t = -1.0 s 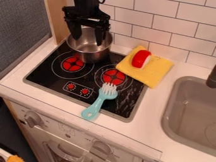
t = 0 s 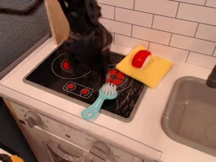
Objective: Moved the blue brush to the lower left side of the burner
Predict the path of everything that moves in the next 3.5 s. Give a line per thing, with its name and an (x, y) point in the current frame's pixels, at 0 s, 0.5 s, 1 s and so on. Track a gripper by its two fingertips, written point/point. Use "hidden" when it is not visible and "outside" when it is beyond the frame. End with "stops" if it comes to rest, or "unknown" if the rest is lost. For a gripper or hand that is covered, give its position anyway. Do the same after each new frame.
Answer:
light blue brush: (101, 100) (101, 100) (102, 100) (101, 96) (72, 74) (49, 63) (51, 63) (51, 63)
black robot gripper: (78, 77)/(101, 85) (86, 98)/(105, 110) (93, 103)/(108, 114) (94, 100)/(104, 108) (64, 76)/(74, 80) (40, 65)/(50, 70) (43, 65)/(52, 69) (39, 66)/(52, 70)

